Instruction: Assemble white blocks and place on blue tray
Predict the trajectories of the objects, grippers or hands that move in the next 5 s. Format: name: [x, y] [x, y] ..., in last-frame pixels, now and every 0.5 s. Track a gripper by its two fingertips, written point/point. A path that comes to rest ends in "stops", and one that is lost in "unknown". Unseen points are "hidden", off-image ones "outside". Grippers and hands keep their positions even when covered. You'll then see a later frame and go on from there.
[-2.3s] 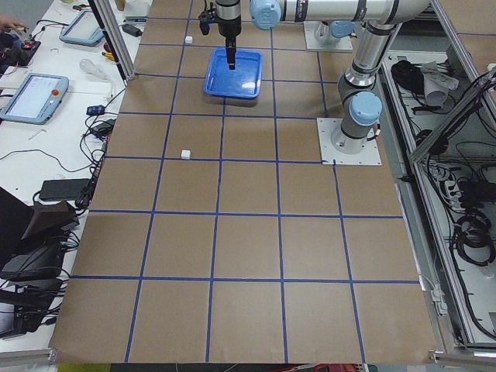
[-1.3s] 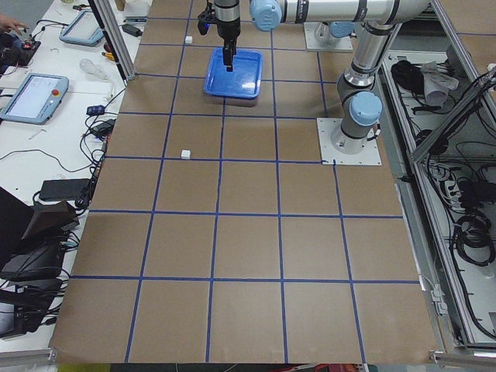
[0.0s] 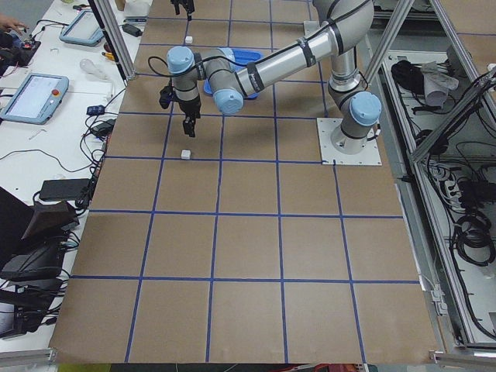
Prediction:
small white block: [186, 154] [186, 154] [186, 154] [186, 152] [187, 139] [187, 126] [193, 110] [212, 84] [224, 73] [230, 73] [233, 74]
robot's left gripper: [192, 139]/[197, 122] [182, 154]/[188, 138] [183, 160]/[189, 144] [184, 164]/[189, 149] [186, 161]/[188, 154] [185, 143]/[187, 137] [192, 108]/[194, 102] [211, 85]/[213, 80] [226, 76]/[227, 71] [230, 76]/[231, 71] [233, 77]/[234, 72]
robot's right gripper: [189, 23]/[178, 18] [189, 28]/[177, 25] [191, 29]/[177, 27] [196, 36]/[182, 35] [196, 39]/[183, 38] [193, 38]/[179, 36] [197, 38]/[183, 37] [196, 41]/[184, 40] [193, 42]/[186, 41] [192, 38]/[186, 37] [207, 32]/[201, 31]

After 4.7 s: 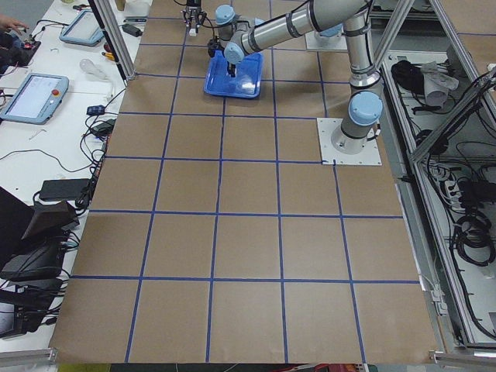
small white block: [193, 32] hidden hidden hidden hidden [235, 64] [235, 65] [235, 67] [236, 68] stops
robot's left gripper: [233, 77]/[234, 72] [233, 78]/[234, 73] [234, 78]/[235, 73] [236, 79]/[236, 73] [235, 79]/[235, 66] [229, 77]/[230, 63] [222, 78]/[223, 64] [218, 77]/[218, 62] [220, 78]/[220, 62] [224, 74]/[223, 58] [226, 75]/[226, 58]
robot's right gripper: [195, 35]/[189, 34] [218, 33]/[212, 33] [237, 42]/[230, 42] [241, 54]/[234, 54] [241, 60]/[235, 60] [238, 64]/[231, 64] [239, 68]/[232, 68] [239, 68]/[232, 68] [239, 71]/[233, 71] stops

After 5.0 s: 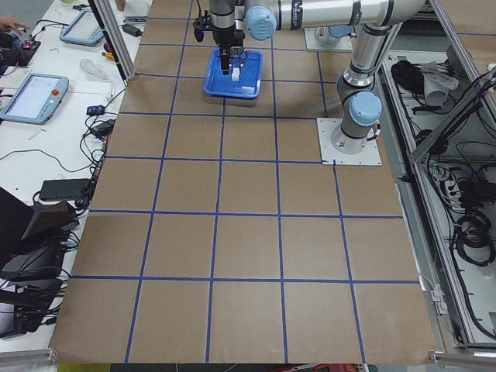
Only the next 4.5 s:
robot's left gripper: [226, 75]/[226, 58] [227, 75]/[227, 58] [228, 75]/[228, 58] [228, 74]/[228, 57] [229, 74]/[229, 57] [232, 74]/[232, 58] stops
robot's right gripper: [240, 73]/[233, 73] [240, 74]/[233, 74] [240, 75]/[233, 75] [244, 73]/[230, 74] [239, 64]/[222, 62] [230, 41]/[214, 36] [232, 17]/[219, 9] outside outside outside

